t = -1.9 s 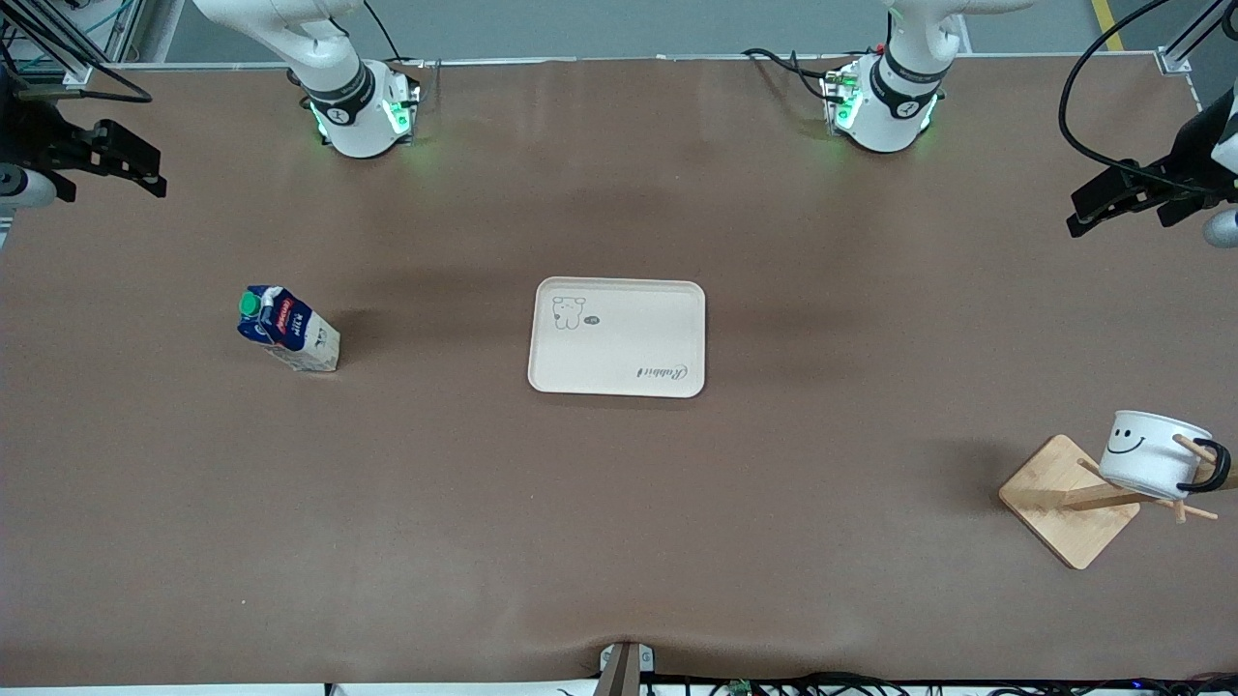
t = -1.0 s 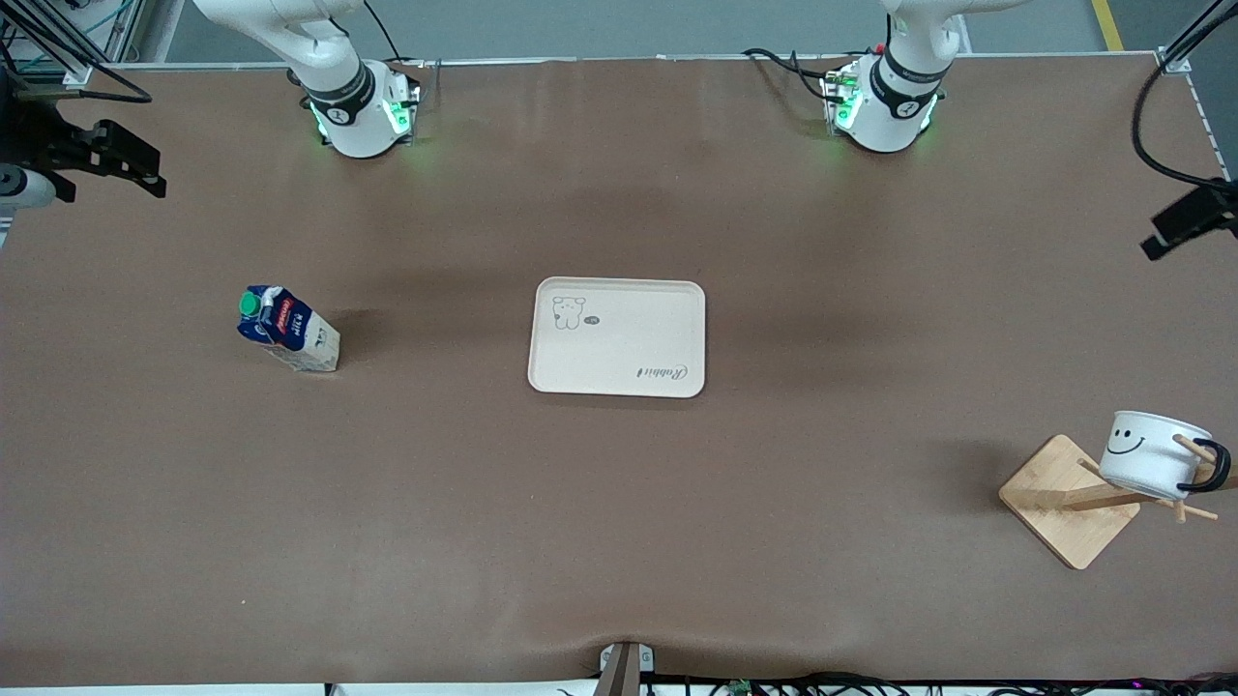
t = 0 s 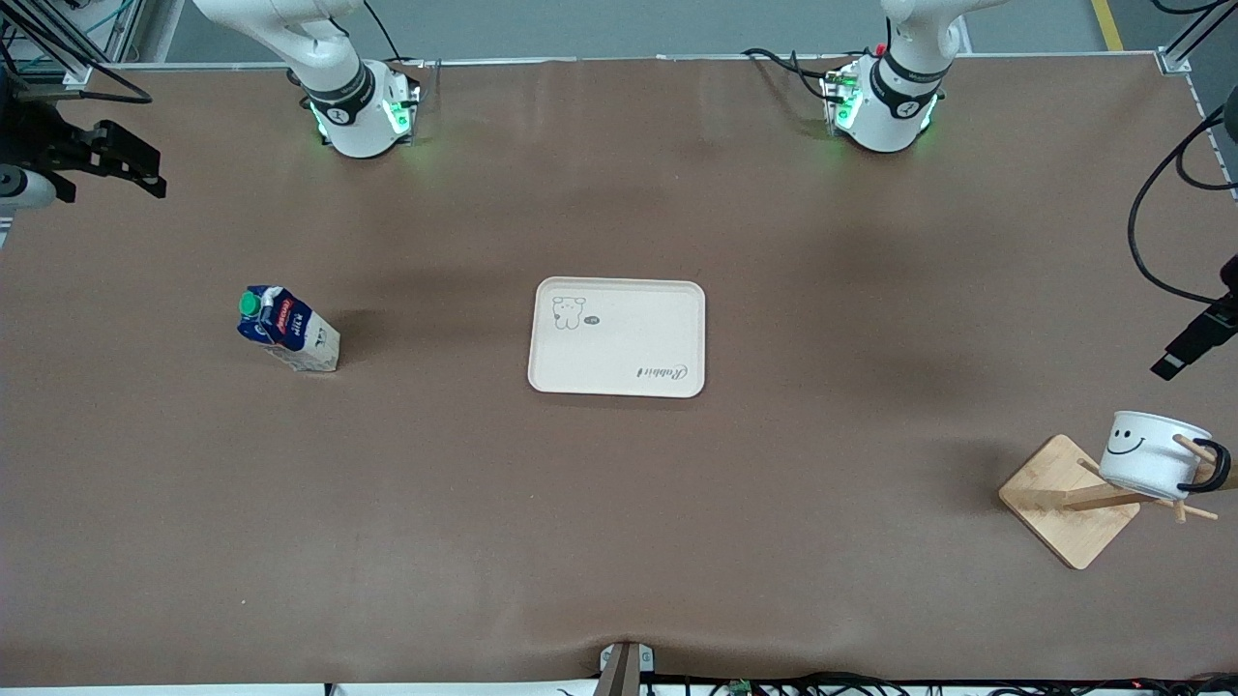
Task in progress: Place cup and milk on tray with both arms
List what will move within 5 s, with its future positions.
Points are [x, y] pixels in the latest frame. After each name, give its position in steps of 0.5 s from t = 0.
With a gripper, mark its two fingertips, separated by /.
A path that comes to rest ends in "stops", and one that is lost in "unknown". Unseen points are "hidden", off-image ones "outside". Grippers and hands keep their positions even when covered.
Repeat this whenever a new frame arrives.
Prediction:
white smiley mug: [1159, 454] [1159, 454] [1159, 454] [1162, 443] [1154, 436] [1104, 378] [959, 332] [808, 291] [727, 271] hidden hidden
robot's left gripper: [1163, 375]/[1198, 348] [1136, 415]/[1168, 389] [1136, 448]/[1160, 429] [1135, 455]/[1140, 451] [1127, 453]/[1129, 452] [1088, 392]/[1090, 391] [934, 346]/[936, 344] [772, 303]/[775, 301] [695, 288]/[696, 286] [660, 310]/[662, 308] [658, 316]/[660, 314]
robot's right gripper: [78, 195]/[161, 191] [79, 195]/[162, 191] [81, 197]/[163, 192] [94, 214]/[175, 209] [158, 256]/[227, 250] [171, 244]/[239, 239] [185, 284]/[251, 286] [197, 294]/[260, 304] [214, 304]/[274, 310] [212, 310]/[271, 315] [221, 312]/[278, 317]

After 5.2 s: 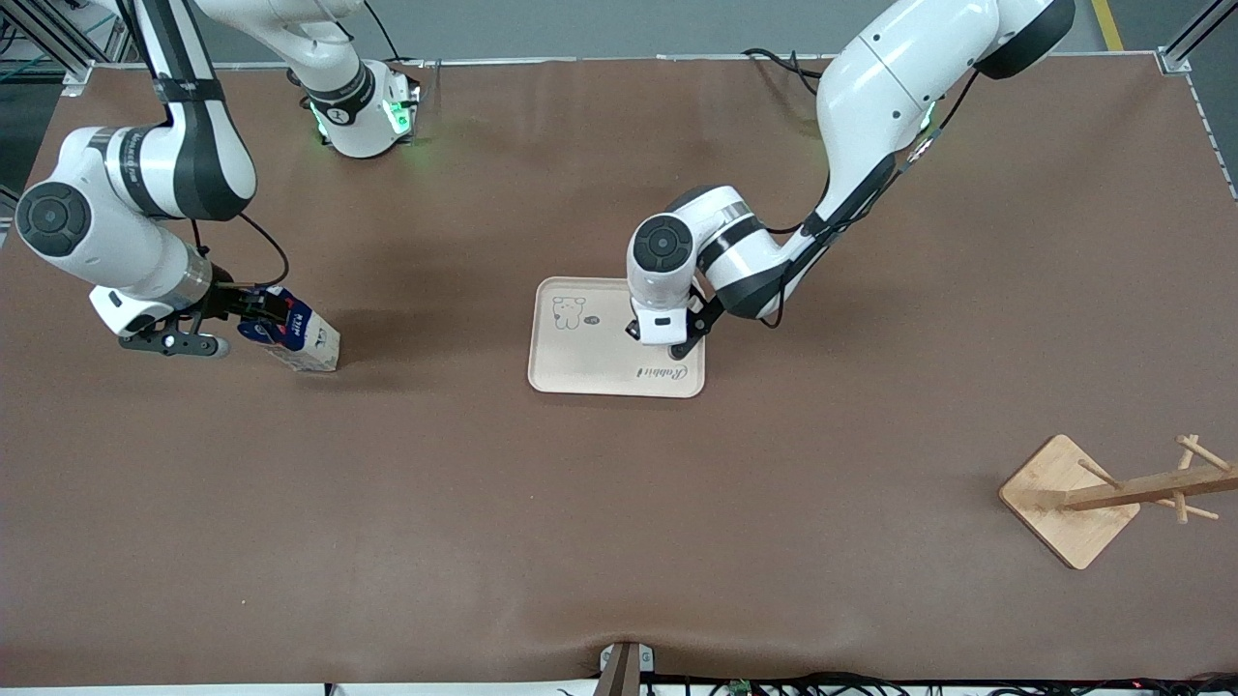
blue and white milk carton: [290, 329] [292, 331] [332, 314] [403, 280] [511, 297] [566, 308] stops
robot's left gripper: [653, 319]/[654, 317] [645, 333]/[663, 311] [641, 374]/[672, 332] [721, 400]/[753, 351] [854, 402]/[894, 352] [1012, 388]/[1070, 348] [1097, 341]/[1174, 310] [1118, 329]/[1199, 305] [1169, 254]/outside [1146, 228]/[1229, 212] [1132, 232]/[1214, 218]
robot's right gripper: [226, 314]/[280, 319] [241, 317]/[277, 320] [238, 290]/[268, 290] [349, 254]/[383, 257] [482, 277]/[513, 276] [551, 296]/[580, 295] [552, 296]/[580, 296] [546, 303]/[578, 303] [532, 303]/[589, 304] [524, 279]/[588, 278] [430, 273]/[505, 272]

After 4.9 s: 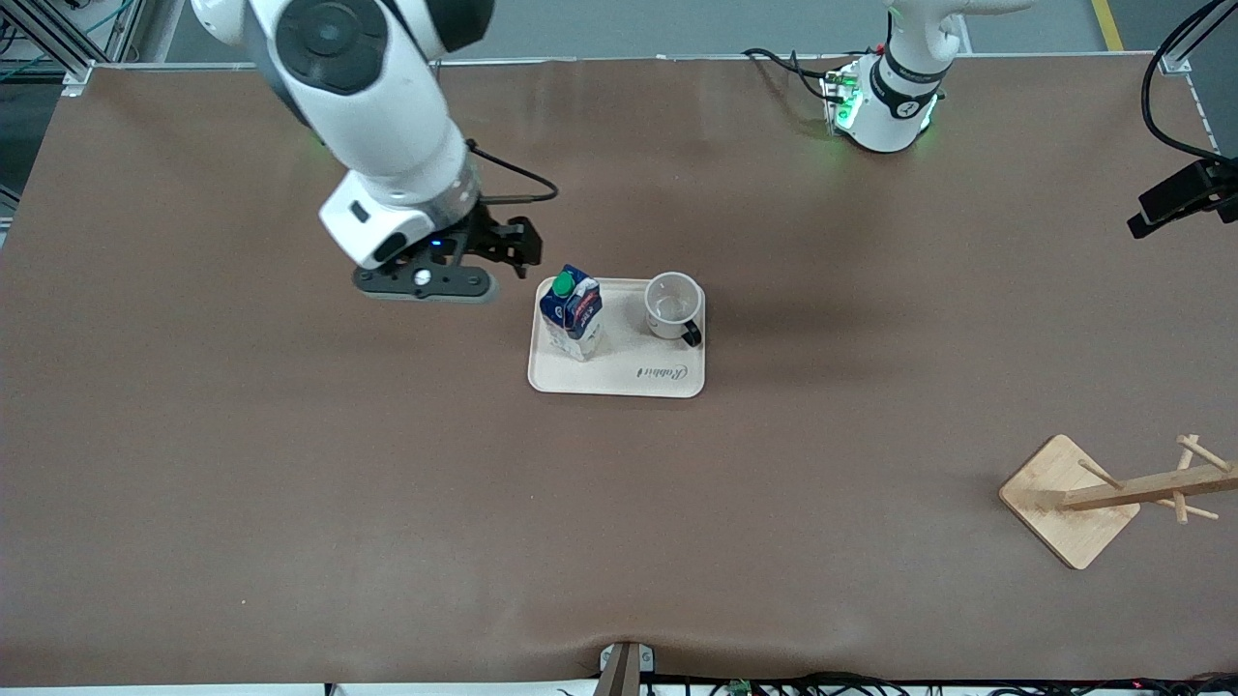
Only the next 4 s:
robot's left gripper: [1134, 231]/[1216, 217] [1101, 232]/[1184, 222] [1069, 230]/[1152, 223] [1048, 227]/[1131, 221] [1043, 221]/[1127, 216] [1063, 212]/[1146, 204] [1078, 220]/[1161, 211] [1039, 225]/[1122, 220] [1040, 224]/[1123, 219]
robot's right gripper: [446, 269]/[520, 271] [297, 330]/[375, 303] [139, 300]/[218, 256] [38, 304]/[116, 270] [70, 229]/[142, 220] [59, 225]/[138, 217] [37, 225]/[122, 215] stops

